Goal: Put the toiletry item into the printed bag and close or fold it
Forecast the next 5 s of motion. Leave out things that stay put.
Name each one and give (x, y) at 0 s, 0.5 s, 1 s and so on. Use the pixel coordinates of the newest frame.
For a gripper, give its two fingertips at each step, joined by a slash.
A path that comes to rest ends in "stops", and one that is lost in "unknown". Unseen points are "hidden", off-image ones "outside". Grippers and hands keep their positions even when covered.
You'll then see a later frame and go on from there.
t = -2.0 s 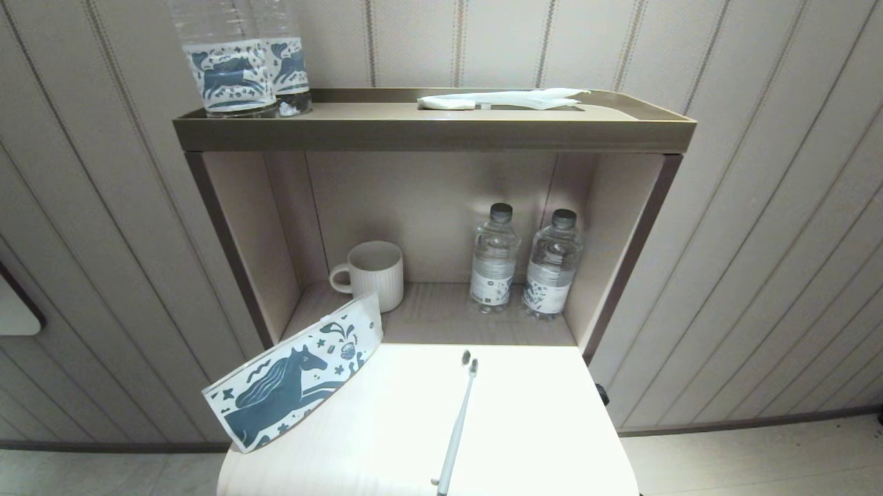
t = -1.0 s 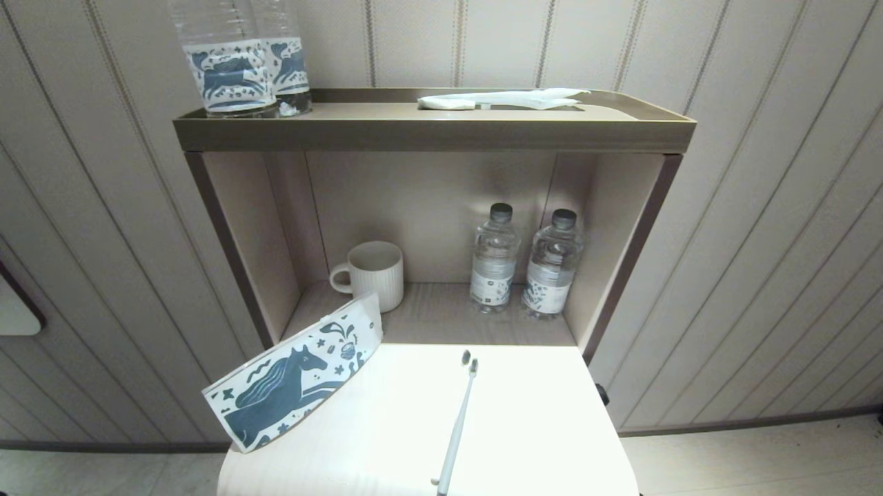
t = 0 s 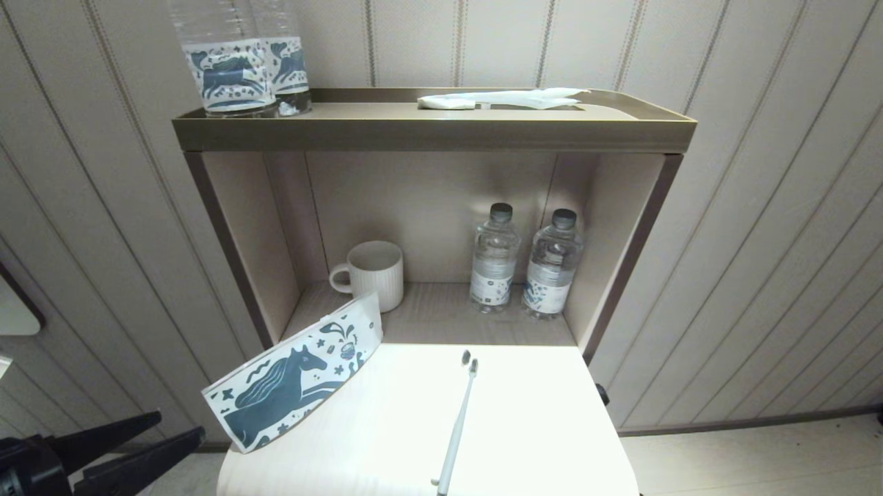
white zip bag with blue horse print: (295, 375) (295, 375) (295, 375) (295, 375) (281, 372) (262, 378) (258, 398) (315, 416) (412, 437) (493, 478) (480, 460)
robot's left gripper: (163, 415)/(208, 427) (195, 384)/(240, 384) (222, 388)/(265, 389) (242, 394)/(263, 396) (253, 398)/(254, 398) (231, 388)/(232, 389) (209, 436)/(210, 438) (236, 453)/(237, 456) outside outside outside
robot's right gripper: outside outside outside outside outside outside outside outside outside outside/(764, 472) (655, 493)/(619, 373)

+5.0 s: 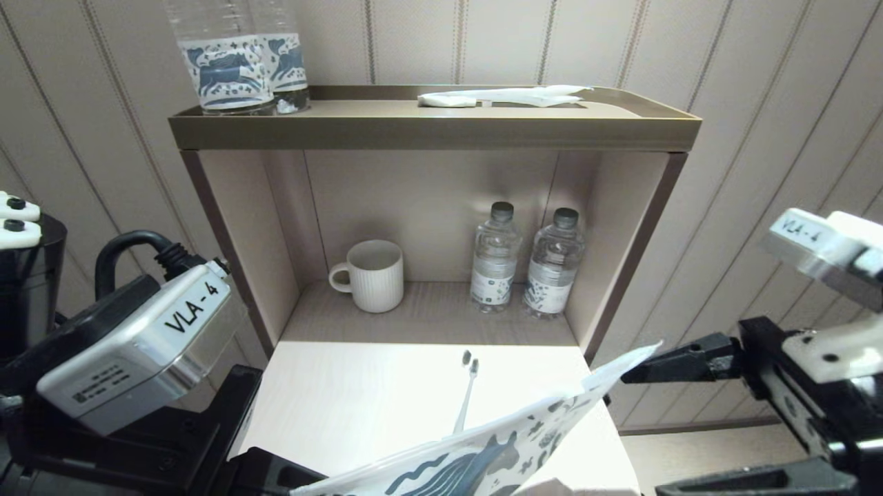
white zip bag with blue horse print: (480, 460) (509, 472) (522, 474) (527, 474) (528, 476) (532, 473) (531, 471) (524, 476) (522, 478) (526, 474) (527, 471)
robot's left gripper: outside outside outside outside outside outside (426, 464)/outside (454, 330)/outside (527, 319)/(591, 472) (562, 304)/(641, 437) (584, 313)/(681, 459)
robot's right gripper: (655, 493)/(619, 373) (701, 491)/(653, 362) (652, 488)/(607, 359) outside/(589, 376) (630, 481)/(596, 394) (614, 437)/(612, 432) (622, 440)/(620, 435) (623, 454)/(621, 449) stops

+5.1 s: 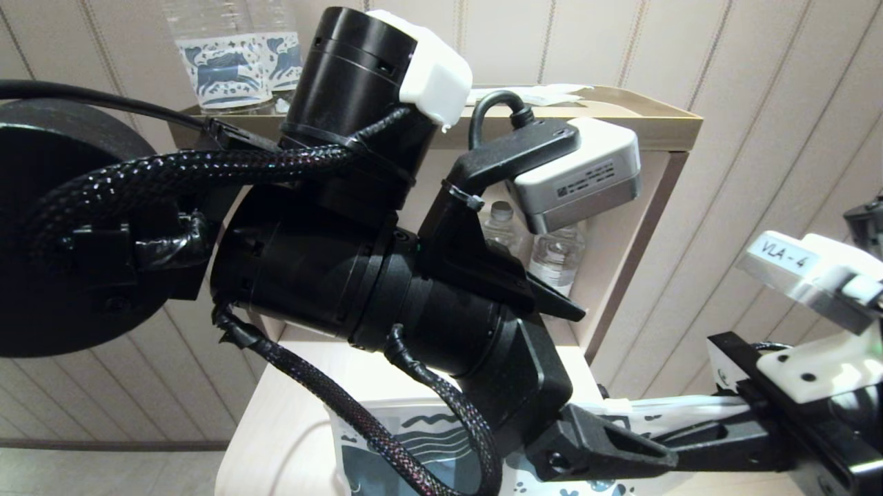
white zip bag with blue horse print: (527, 470) (529, 468) (530, 466) (529, 464) (530, 462) (531, 459) (531, 459) (533, 462) (534, 461) (538, 466) (548, 478)
robot's left gripper: (583, 313)/(681, 459) (572, 314)/(668, 462) (578, 320)/(679, 473) (578, 324)/(679, 486) (599, 357)/(645, 431) (606, 400)/(609, 407) (610, 393)/(614, 400) (609, 379)/(644, 443) (593, 345)/(669, 476) (608, 364)/(654, 442) (628, 404)/(632, 412)

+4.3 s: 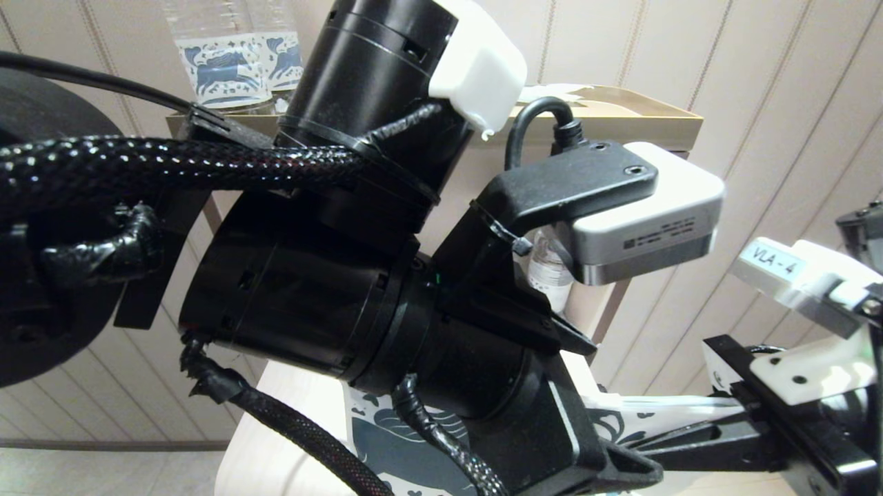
white zip bag with blue horse print: (534, 460) (543, 473) (553, 485) (557, 493) (553, 491) (551, 485) (549, 477) (552, 473) (549, 464) (552, 448) (554, 458)
robot's left gripper: (595, 348)/(665, 470) (632, 395)/(636, 403) (625, 405)/(629, 413) (596, 429)/(600, 438) (562, 437)/(566, 445) (495, 439)/(498, 447) (427, 424)/(428, 432) (400, 414)/(401, 421) (406, 370)/(427, 459) (391, 378)/outside (429, 365)/outside
robot's right gripper: (618, 452)/(616, 448) (615, 452)/(613, 447) (616, 454)/(614, 449) (623, 453)/(621, 448) (628, 451)/(626, 446) (632, 446)/(630, 441) (643, 447)/(641, 442) (645, 448)/(643, 443) (645, 443)/(642, 438) (651, 439)/(648, 433) (651, 448)/(648, 443)

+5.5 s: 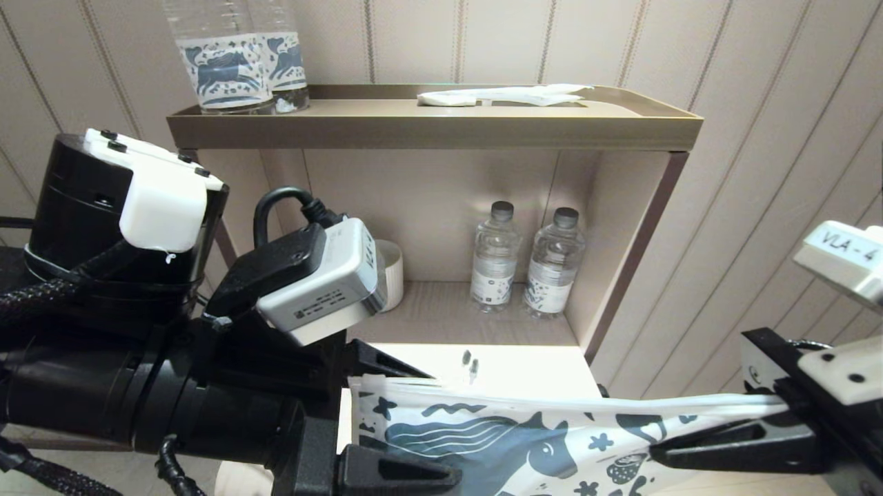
white zip bag with blue horse print: (552, 457) (556, 445) (555, 429) (550, 433) (537, 449) (534, 440) (536, 423) (538, 414) (541, 408) (544, 414) (545, 415)
robot's left gripper: (446, 391)/(467, 475) (455, 426)/(456, 429) (471, 424)/(472, 428) (472, 428)/(473, 431) (440, 420)/(441, 423) (444, 408)/(445, 410) (457, 397)/(458, 400) (461, 386)/(462, 388) (472, 380)/(473, 382) (477, 382)/(479, 385) (468, 380)/(470, 383)
robot's right gripper: (649, 448)/(646, 443) (647, 446)/(644, 440) (616, 426)/(614, 421) (590, 434)/(588, 430) (616, 454)/(615, 449) (596, 450)/(595, 445) (568, 434)/(567, 430) (566, 426)/(564, 423) (558, 422)/(557, 418) (559, 429)/(555, 402) (587, 454)/(574, 383)

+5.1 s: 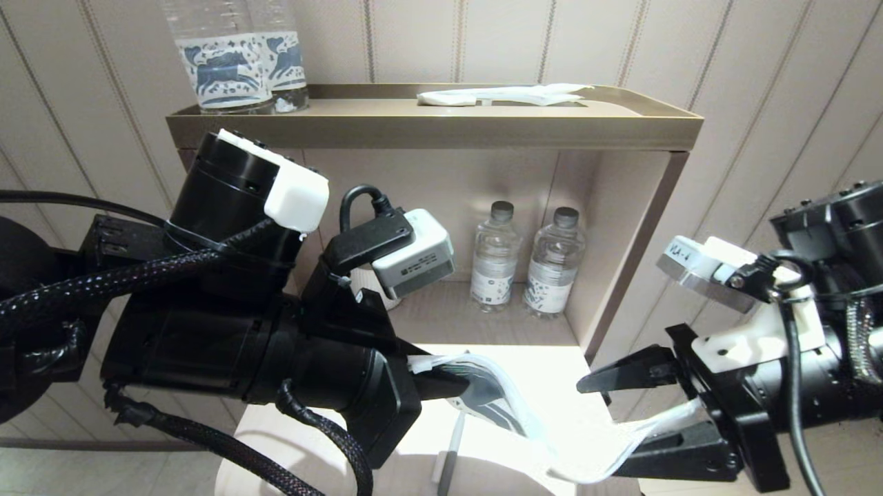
white zip bag with blue horse print: (545, 415) (520, 389) (531, 382) (553, 412) (560, 418) (561, 421) (558, 415) (558, 417) (551, 414) (547, 422) (546, 431)
robot's left gripper: (467, 379)/(468, 381) (437, 371)/(438, 372) (454, 361)/(455, 363) (488, 387)/(489, 390) (492, 393)/(493, 396) (492, 395)/(493, 398) (495, 394)/(496, 397) (494, 398)/(495, 401) (491, 403)/(492, 406) (487, 408)/(488, 411) (487, 409)/(488, 412)
robot's right gripper: (591, 460)/(577, 384) (648, 478)/(620, 374) (594, 447)/(591, 343) (560, 423)/(564, 326) (556, 436)/(561, 338) (552, 435)/(558, 338) (589, 478)/(583, 360) (575, 478)/(573, 365) (557, 456)/(561, 356) (543, 436)/(552, 346) (557, 447)/(561, 347)

